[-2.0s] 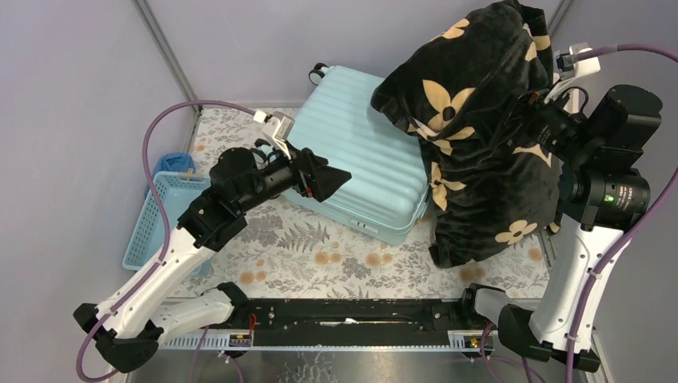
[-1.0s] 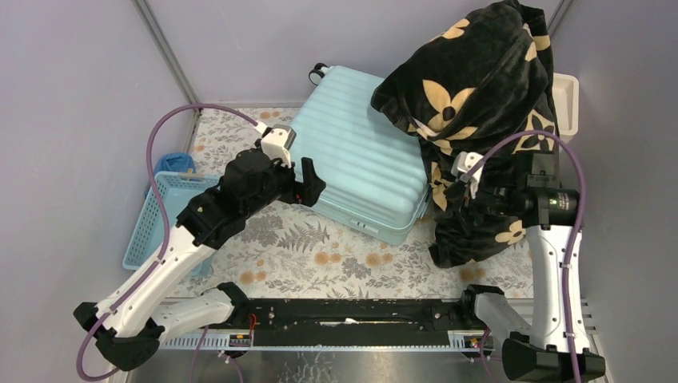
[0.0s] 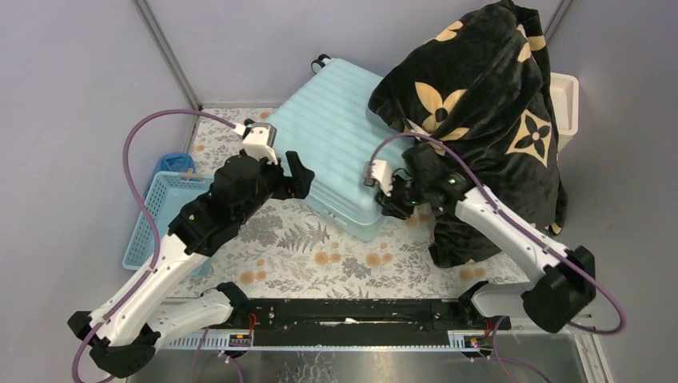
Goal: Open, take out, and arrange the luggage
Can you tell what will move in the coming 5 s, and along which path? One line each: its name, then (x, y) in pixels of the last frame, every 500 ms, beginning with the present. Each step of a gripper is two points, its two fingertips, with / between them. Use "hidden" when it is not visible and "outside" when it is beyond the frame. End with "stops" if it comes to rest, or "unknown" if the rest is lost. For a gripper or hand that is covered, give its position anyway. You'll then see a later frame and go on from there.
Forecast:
black floral blanket: (483, 133) (481, 134) (479, 134) (477, 134) (474, 136) (473, 134) (465, 130) (455, 126) (445, 122) (370, 123) (316, 132)
light blue hard-shell suitcase: (350, 148) (334, 141) stops
robot's left gripper: (287, 171)/(315, 174) (283, 180)/(311, 182) (317, 173)/(342, 179) (325, 169)/(347, 177) (344, 172)/(362, 180) (356, 164)/(372, 176) (371, 152)/(385, 160) (399, 139)/(406, 147) (404, 121)/(404, 121) (352, 89)/(352, 90) (272, 46)/(273, 46)
robot's right gripper: (382, 213)/(384, 206) (354, 217)/(355, 192) (418, 145)/(436, 106) (497, 70)/(533, 62) (489, 80)/(503, 80) (507, 75)/(507, 75) (508, 66)/(508, 66) (508, 61)/(508, 61) (513, 62)/(516, 61) (483, 90)/(503, 70) (469, 112)/(486, 95)

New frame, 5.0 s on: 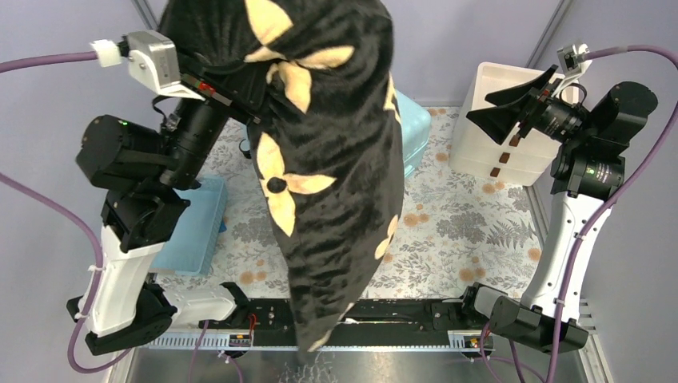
black floral blanket: (312, 132) (228, 115) (165, 102) (195, 109) (189, 98) (191, 91) (186, 89) (175, 89) stops
light blue plastic basket: (175, 223) (175, 223) (175, 223) (175, 223) (177, 223) (184, 220) (191, 216) stops
robot's left gripper: (267, 43)/(268, 43) (155, 10)/(156, 10) outside outside outside outside outside (79, 27)/(110, 2) (100, 90)/(118, 59) (209, 134)/(222, 120) (272, 172)/(287, 162)
robot's right gripper: (469, 112)/(486, 95) (464, 124)/(480, 110) (451, 131)/(466, 118) (447, 138)/(461, 127) (445, 144)/(459, 133) (442, 151)/(455, 142) (440, 152)/(452, 144) (439, 154)/(451, 147) (436, 162)/(448, 154) (413, 186)/(426, 185) (396, 186)/(411, 192)

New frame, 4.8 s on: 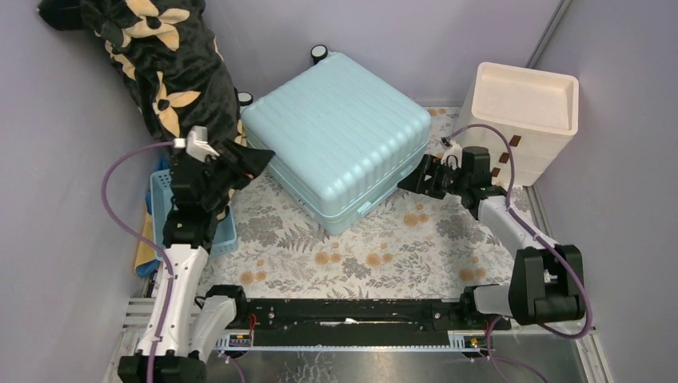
light blue plastic basket: (193, 214) (193, 214) (193, 214) (193, 214) (193, 214) (194, 215) (194, 215) (194, 215) (194, 215) (197, 216) (211, 234)
robot's left gripper: (260, 162)/(275, 151) (264, 184)/(282, 172) (225, 200)/(243, 185) (183, 215)/(200, 189) (215, 178)/(215, 178) (228, 158)/(228, 158) (233, 169)/(236, 160) (200, 185)/(215, 166) (219, 211)/(227, 200) (234, 209)/(236, 207) (246, 215)/(247, 213)

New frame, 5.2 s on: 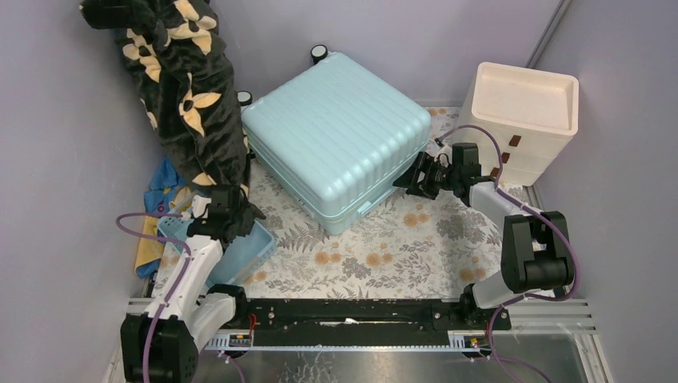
robot's left gripper: (254, 220)/(255, 214) (264, 212)/(266, 205) (262, 190)/(266, 181) (210, 195)/(216, 187) (210, 190)/(212, 184) (200, 194)/(213, 168) (246, 167)/(264, 156) (306, 167)/(323, 173) (304, 163)/(321, 167) stops
robot's right gripper: (394, 183)/(407, 190) (398, 181)/(411, 188) (403, 178)/(414, 186) (405, 176)/(416, 184) (410, 174)/(421, 182) (415, 177)/(426, 178) (432, 167)/(449, 154) (472, 102)/(505, 93) (471, 91)/(492, 91) (470, 90)/(480, 90) (468, 89)/(476, 88)

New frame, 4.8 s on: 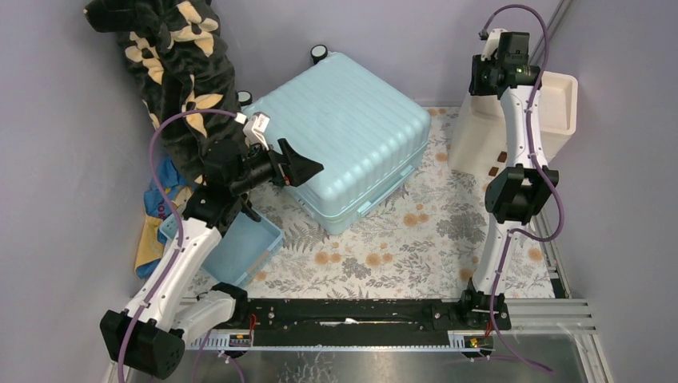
light blue hard-shell suitcase: (337, 141) (337, 141) (337, 141) (337, 141) (337, 141) (337, 141) (337, 141) (337, 141) (337, 141) (338, 143) (347, 156)
white drawer unit: (513, 122) (505, 112) (494, 102) stops
robot's left gripper: (306, 164)/(324, 166) (309, 159)/(327, 161) (310, 155)/(329, 156) (345, 164)/(362, 172) (384, 196)/(403, 209) (392, 193)/(404, 204) (390, 188)/(401, 198) (390, 185)/(402, 196) (385, 184)/(393, 192) (391, 194)/(391, 194) (390, 230)/(390, 230)
robot's right gripper: (469, 90)/(476, 89) (462, 87)/(468, 85) (444, 80)/(463, 73) (440, 106)/(467, 92) (436, 180)/(456, 176) (437, 181)/(456, 177) (439, 181)/(458, 178) (439, 182)/(458, 180) (440, 182)/(459, 181) (440, 182)/(459, 181) (447, 181)/(467, 181)

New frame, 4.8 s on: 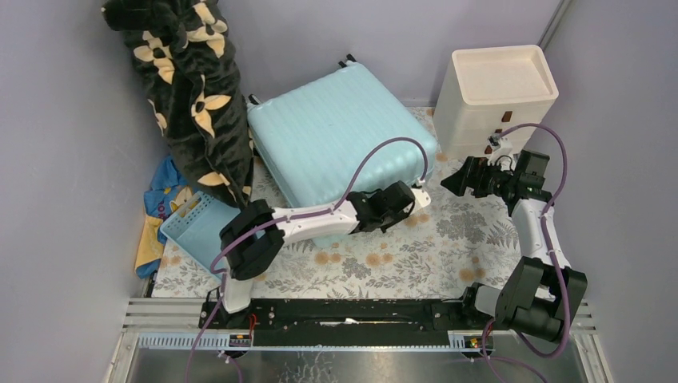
light blue hard-shell suitcase: (341, 150) (358, 166) (360, 168) (361, 170) (361, 170) (361, 170) (368, 166) (365, 160) (350, 159) (338, 158) (336, 158)
robot's left gripper: (387, 218)/(387, 218) (396, 243)/(397, 245) (400, 241)/(411, 267) (347, 171)/(372, 191) (261, 141)/(265, 140) (267, 153)/(267, 153) (281, 140)/(281, 140) (293, 118)/(294, 118) (258, 108)/(269, 103) (269, 144)/(284, 143) (311, 196)/(311, 196)
robot's right gripper: (442, 182)/(462, 181) (453, 179)/(474, 181) (452, 179)/(473, 180) (453, 177)/(474, 176) (456, 163)/(477, 154) (454, 154)/(462, 152) (448, 176)/(452, 173) (442, 185)/(446, 180) (405, 208)/(408, 201) (388, 214)/(392, 204) (392, 195)/(398, 186)

